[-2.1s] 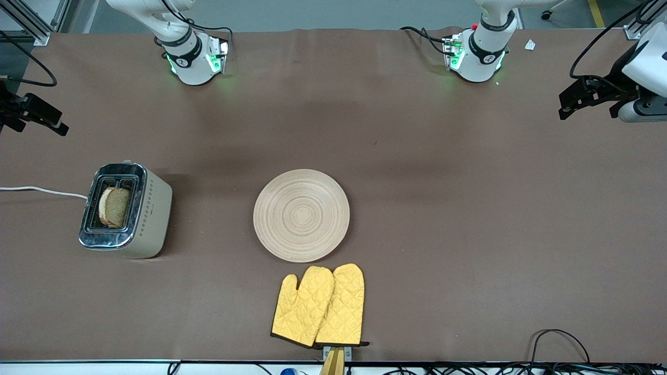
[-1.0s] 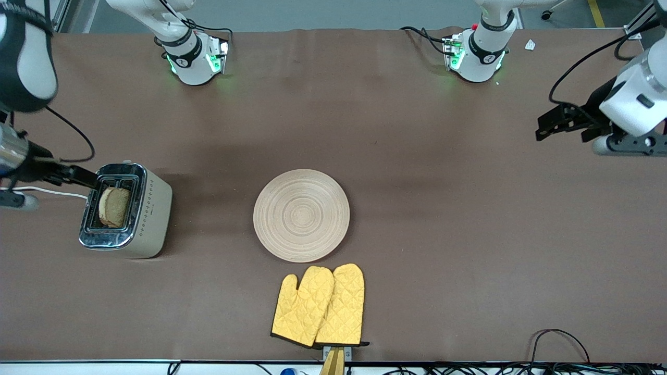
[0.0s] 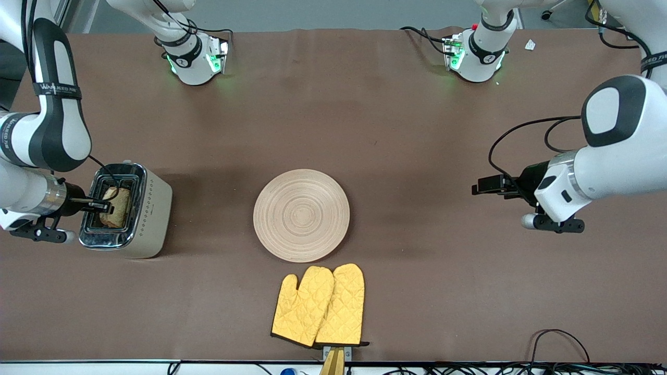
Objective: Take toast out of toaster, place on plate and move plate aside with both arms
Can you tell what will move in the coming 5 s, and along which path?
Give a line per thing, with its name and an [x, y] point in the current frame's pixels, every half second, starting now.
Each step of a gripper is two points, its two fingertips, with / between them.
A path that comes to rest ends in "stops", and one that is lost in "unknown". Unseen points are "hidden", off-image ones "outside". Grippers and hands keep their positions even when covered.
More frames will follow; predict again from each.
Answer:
slice of toast: [118, 210] [116, 206] [107, 189] hidden hidden hidden hidden [300, 214] stops
robot's left gripper: [474, 190]/[503, 194] [456, 203]/[483, 207] [449, 204]/[475, 211] [435, 206]/[459, 215] [424, 207]/[444, 217] [419, 211]/[437, 219] [410, 216]/[427, 225] [372, 224]/[387, 231] [349, 221]/[359, 226] [340, 217]/[348, 220] [340, 217]/[346, 219]
robot's right gripper: [102, 208]/[111, 210] [103, 208]/[105, 208] [95, 182]/[97, 182] [202, 184]/[204, 185] [265, 193]/[267, 194] [287, 208]/[293, 212] [284, 212]/[308, 226] [215, 221]/[246, 233] [129, 211]/[165, 220] [66, 182]/[104, 187] [41, 140]/[80, 144]

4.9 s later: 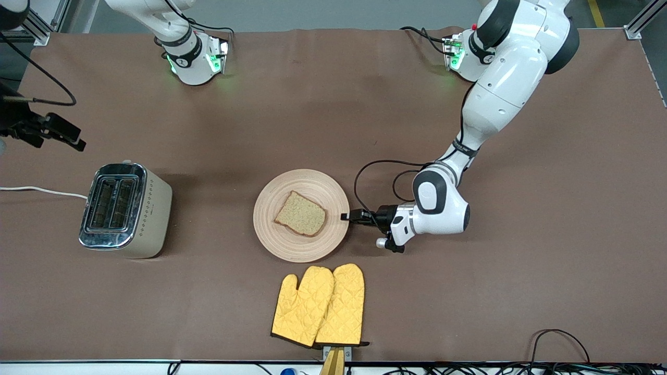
slice of toast: [300, 214] [300, 214] [299, 214] [303, 224] [329, 240] [420, 248] [463, 245] [481, 242] stops
round wooden plate: [301, 216] [301, 216] [300, 216] [303, 226] [330, 242] [423, 250] [465, 248] [483, 243] stops
robot's left gripper: [340, 217]/[346, 219] [341, 216]/[344, 218] [339, 216]/[341, 216] [339, 222]/[341, 222] [375, 237]/[376, 238] [470, 242]/[471, 243] [511, 237]/[512, 237] [524, 233]/[525, 234] [525, 229]/[526, 231] [556, 234]/[566, 239] [593, 230]/[620, 236]
robot's right gripper: [42, 143]/[81, 147] [22, 128]/[63, 132] stops

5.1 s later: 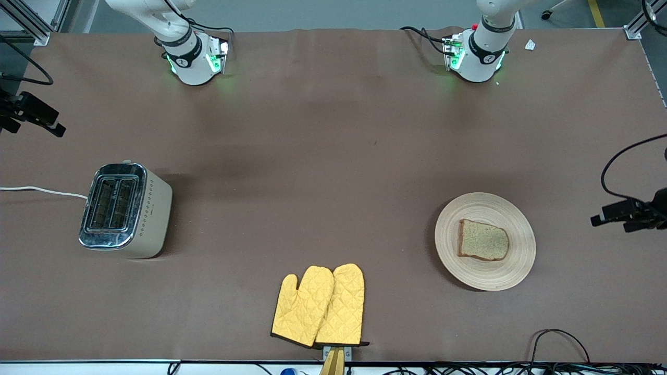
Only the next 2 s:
robot's left gripper: [593, 224]/[623, 229] [592, 176]/[630, 178] [574, 154]/[623, 157] [561, 118]/[607, 120] [561, 114]/[606, 114]

